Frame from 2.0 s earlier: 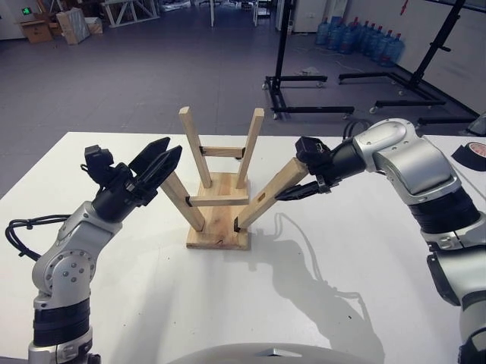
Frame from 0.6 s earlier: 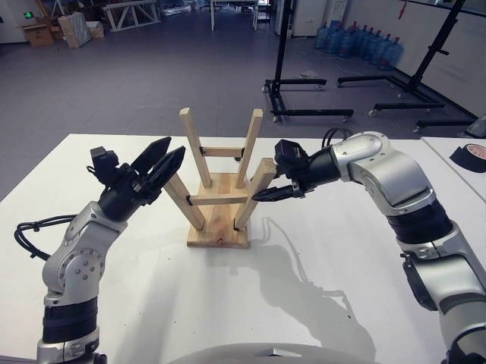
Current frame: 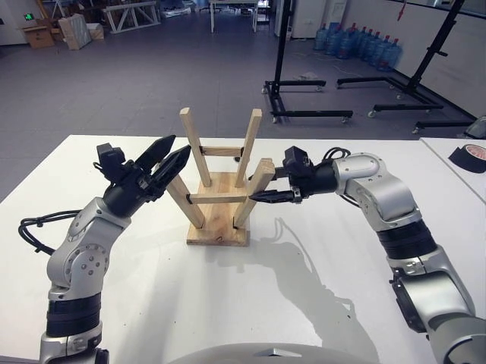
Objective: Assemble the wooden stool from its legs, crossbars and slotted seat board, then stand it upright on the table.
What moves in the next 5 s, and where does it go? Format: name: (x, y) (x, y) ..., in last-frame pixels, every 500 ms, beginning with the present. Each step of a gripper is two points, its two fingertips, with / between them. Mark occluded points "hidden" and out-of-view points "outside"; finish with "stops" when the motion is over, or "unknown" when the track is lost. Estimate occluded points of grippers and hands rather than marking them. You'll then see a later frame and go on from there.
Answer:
wooden stool: (220, 189) (231, 189) (237, 187) (243, 184) (246, 183) (245, 183) (244, 183) (240, 178) (233, 173) stops
wooden stool leg: (254, 193) (264, 197) (274, 188) (284, 179) (289, 174) (288, 175) (287, 175) (282, 168) (273, 162) stops
left gripper: (175, 135)/(191, 146) (190, 134)/(204, 148) (202, 136)/(215, 152) (214, 138)/(227, 157) (222, 143)/(235, 162) (224, 147)/(237, 167) (226, 148)/(239, 168) (226, 147)/(239, 166) (223, 141)/(237, 159) (217, 132)/(233, 149) (222, 137)/(240, 154)
right gripper: (248, 197)/(248, 178) (241, 215)/(243, 195) (257, 195)/(268, 175) (274, 176)/(293, 155) (280, 150)/(311, 117) (265, 145)/(296, 102) (253, 165)/(270, 132) (255, 177)/(272, 145) (260, 190)/(277, 160) (279, 70)/(316, 52) (244, 99)/(268, 86)

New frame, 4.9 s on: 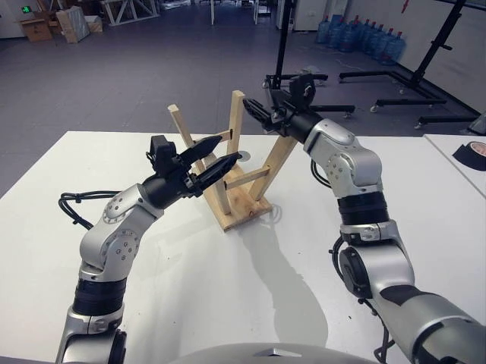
wooden stool: (235, 173) (237, 174) (236, 174) (238, 172) (237, 171) (236, 174) (236, 176) (235, 179) (227, 188) (229, 189) (234, 188)
left gripper: (222, 137)/(240, 154) (222, 137)/(239, 154) (219, 139)/(236, 155) (205, 123)/(225, 137) (209, 141)/(228, 156) (219, 152)/(238, 168) (230, 158)/(247, 176) (242, 163)/(256, 183) (254, 165)/(267, 192) (248, 168)/(260, 195) (237, 173)/(249, 197)
right gripper: (243, 99)/(267, 86) (250, 96)/(270, 85) (244, 102)/(266, 89) (278, 68)/(305, 71) (268, 109)/(298, 108) (262, 127)/(291, 121) (260, 133)/(289, 125) (258, 140)/(287, 128) (255, 146)/(280, 120) (256, 169)/(277, 142) (258, 196)/(274, 172)

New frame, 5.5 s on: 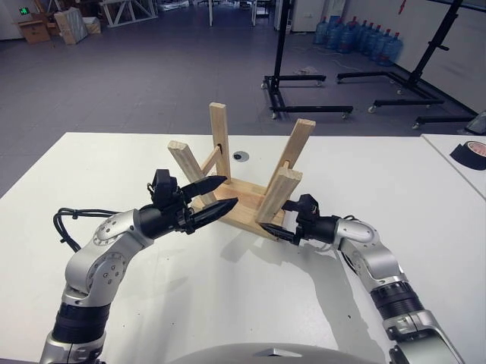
wooden stool: (239, 187) (241, 188) (247, 207) (258, 253) (256, 248) (254, 244) (255, 242) (255, 239) (259, 230) (267, 208) (260, 167)
wooden stool leg: (289, 157) (289, 160) (291, 185) (296, 242) (293, 236) (291, 231) (291, 230) (291, 230) (293, 229) (298, 229) (291, 204)
left gripper: (226, 177)/(238, 199) (228, 177)/(239, 200) (230, 166)/(242, 195) (228, 163)/(243, 197) (193, 220)/(202, 254) (168, 266)/(173, 298) (180, 266)/(185, 292) (192, 266)/(197, 286) (195, 253)/(202, 263) (186, 223)/(197, 214) (169, 180)/(176, 158)
right gripper: (260, 224)/(272, 202) (261, 221)/(270, 210) (276, 228)/(282, 220) (305, 262)/(311, 255) (329, 268)/(334, 251) (345, 274)/(349, 251) (325, 281)/(330, 260) (306, 288)/(311, 269) (300, 287)/(307, 270) (314, 274)/(324, 260) (318, 211)/(322, 218)

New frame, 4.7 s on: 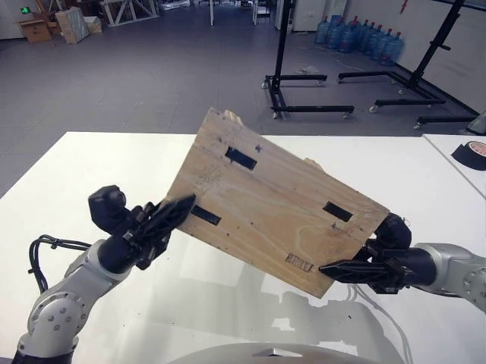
wooden stool: (270, 199) (253, 146) (253, 164) (246, 166) (239, 167) stops
wooden stool leg: (300, 229) (286, 187) (286, 203) (281, 203) (277, 203) stops
left gripper: (182, 211)/(194, 195) (161, 160)/(164, 133) (185, 157)/(194, 136) (173, 154)/(187, 138) (160, 151)/(180, 140) (145, 149)/(169, 143) (126, 148)/(153, 147) (124, 149)/(152, 153) (141, 152)/(167, 158) (144, 153)/(170, 161) (144, 153)/(171, 162)
right gripper: (319, 269)/(330, 256) (317, 173)/(317, 192) (306, 146)/(312, 164) (297, 143)/(312, 155) (287, 139)/(312, 146) (289, 138)/(321, 140) (307, 139)/(344, 138) (314, 151)/(351, 148) (310, 168)/(341, 167) (314, 171)/(341, 170) (315, 172)/(342, 171)

